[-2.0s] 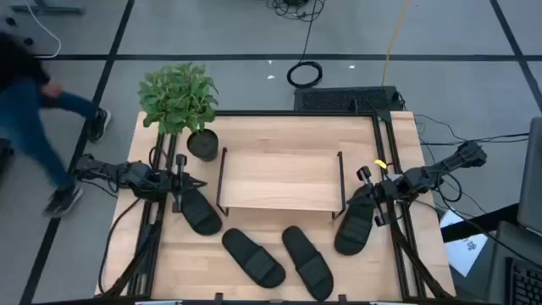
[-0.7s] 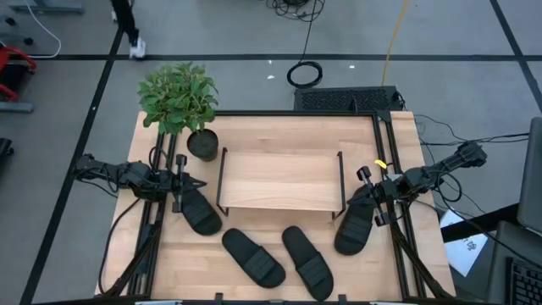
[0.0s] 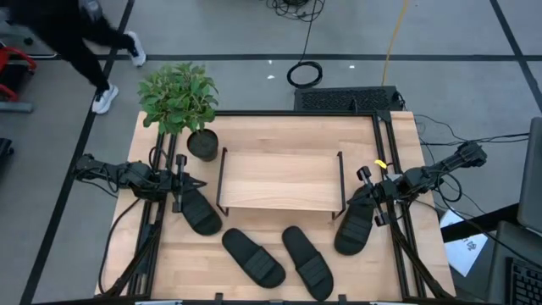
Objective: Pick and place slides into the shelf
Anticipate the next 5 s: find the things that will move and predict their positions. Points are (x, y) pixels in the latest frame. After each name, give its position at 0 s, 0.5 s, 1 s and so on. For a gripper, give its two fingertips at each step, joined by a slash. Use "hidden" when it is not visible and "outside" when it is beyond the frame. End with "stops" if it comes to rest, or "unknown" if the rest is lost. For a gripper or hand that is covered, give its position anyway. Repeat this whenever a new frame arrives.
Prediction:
robot's left gripper: (206, 185)/(206, 185) (206, 185)/(206, 185) (206, 185)/(206, 185) (206, 185)/(206, 185) (206, 184)/(206, 184) (203, 180)/(203, 181) (197, 174)/(197, 174) (202, 163)/(202, 163) stops
robot's right gripper: (347, 203)/(347, 203) (347, 202)/(347, 202) (347, 203)/(347, 203) (347, 203)/(347, 203) (347, 202)/(347, 202) (343, 189)/(343, 189) (348, 169)/(350, 160) (367, 164)/(369, 153) (369, 192)/(370, 183) (362, 212)/(364, 205) (361, 220)/(361, 213)

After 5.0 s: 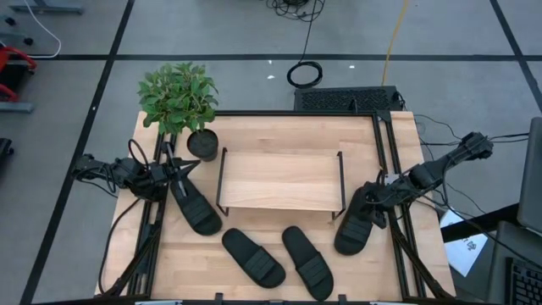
black slide sandal: (356, 221) (355, 222) (356, 222) (365, 211) (381, 187) (378, 173) (344, 167) (321, 164) (319, 170) (320, 178) (321, 177)
robot's right gripper: (361, 220)/(361, 213) (359, 230)/(359, 223) (358, 239)/(357, 235) (365, 228)/(365, 228) (380, 206)/(380, 206) (381, 196)/(381, 196) (346, 188)/(346, 188) (319, 183)/(319, 183) (327, 189)/(326, 189) (329, 193)/(328, 193) (328, 191)/(326, 188)

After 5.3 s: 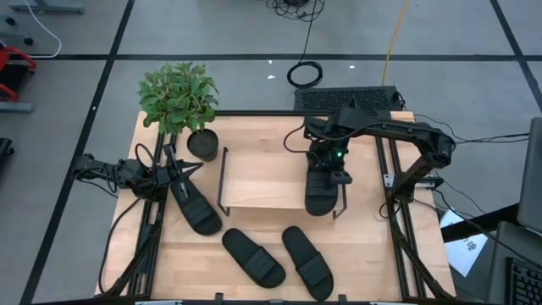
robot's right gripper: (329, 187)/(325, 179) (328, 179)/(323, 166) (331, 172)/(326, 157) (334, 131)/(335, 123) (347, 119)/(347, 119) (337, 111)/(337, 111) (341, 123)/(341, 123) (336, 134)/(336, 134) (334, 144)/(334, 144) (333, 145)/(333, 145) (349, 134)/(349, 134)

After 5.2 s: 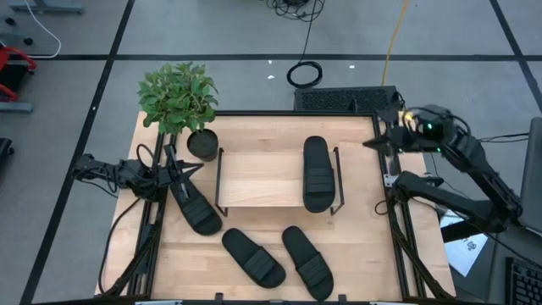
robot's left gripper: (203, 165)/(203, 165) (202, 158)/(202, 159) (202, 159)/(202, 159) (202, 158)/(202, 158) (200, 156)/(200, 156) (184, 156)/(184, 156) (194, 174)/(194, 174) (189, 188)/(189, 188) (193, 205)/(195, 208) (193, 198)/(199, 210) (190, 196)/(197, 209)
robot's right gripper: (362, 145)/(362, 145) (370, 168)/(370, 168) (352, 158)/(352, 158) (356, 181)/(356, 181) (362, 209)/(362, 209) (363, 213)/(363, 213) stops

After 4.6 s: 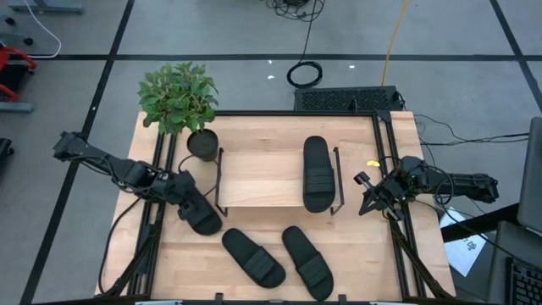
black slide sandal: (196, 206) (196, 207) (196, 207) (191, 210) (194, 218) (213, 198) (238, 159) (252, 162) (253, 167) (248, 177) (250, 180)
robot's left gripper: (192, 194)/(199, 207) (191, 196)/(198, 209) (199, 209)/(203, 220) (197, 225)/(197, 225) (194, 236)/(194, 236) (214, 228)/(214, 228) (235, 184)/(235, 184) (246, 184)/(246, 184) (251, 183)/(251, 183) (245, 190)/(245, 190) (248, 192)/(248, 192)

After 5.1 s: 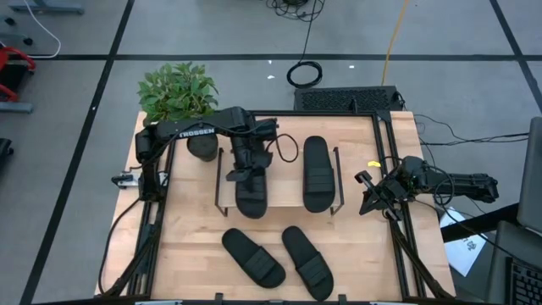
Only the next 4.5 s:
robot's left gripper: (249, 192)/(249, 192) (251, 191)/(250, 191) (253, 186)/(251, 191) (254, 170)/(248, 184) (238, 178)/(230, 192) (229, 230)/(229, 231) (231, 229)/(231, 230) (205, 183)/(205, 183) (201, 213)/(201, 213) (204, 211)/(204, 211)
robot's right gripper: (361, 214)/(361, 214) (361, 214)/(361, 214) (361, 214)/(361, 214) (361, 214)/(361, 214) (361, 214)/(361, 214) (362, 216)/(362, 216) (359, 212)/(359, 212) (357, 211)/(357, 211) (350, 203)/(350, 203) (347, 206)/(347, 206)

